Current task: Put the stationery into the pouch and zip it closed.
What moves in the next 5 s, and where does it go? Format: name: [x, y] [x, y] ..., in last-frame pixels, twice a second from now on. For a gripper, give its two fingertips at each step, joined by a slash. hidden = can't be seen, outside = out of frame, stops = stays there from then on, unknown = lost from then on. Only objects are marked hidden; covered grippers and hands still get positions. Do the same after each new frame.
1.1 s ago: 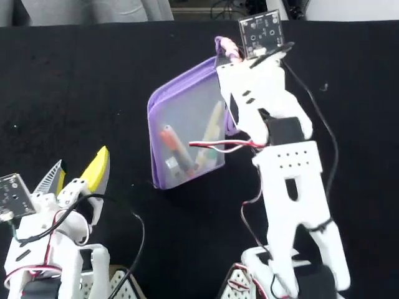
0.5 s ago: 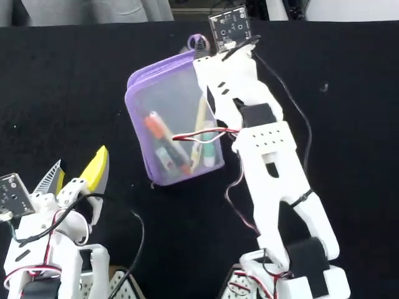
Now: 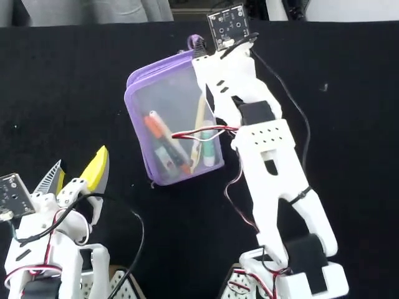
clear pouch with purple trim: [175, 118] [178, 123] [169, 120] [164, 119] stops
left gripper: [61, 160]/[104, 146] [61, 160]/[104, 146] [61, 160]/[104, 146] [60, 160]/[104, 146] [61, 160]/[104, 146] [63, 162]/[106, 147] [65, 163]/[107, 149] [70, 168]/[112, 159] [78, 180]/[123, 182] [84, 185]/[119, 191] [85, 184]/[103, 188]
right gripper: [199, 38]/[207, 40] [206, 48]/[216, 49] [208, 57]/[256, 44] [215, 72]/[274, 54] [231, 93]/[262, 86] [242, 111]/[265, 107] [253, 129]/[268, 128] [261, 148]/[270, 149] [262, 169]/[271, 170] [259, 191]/[268, 192] [259, 195]/[267, 196]

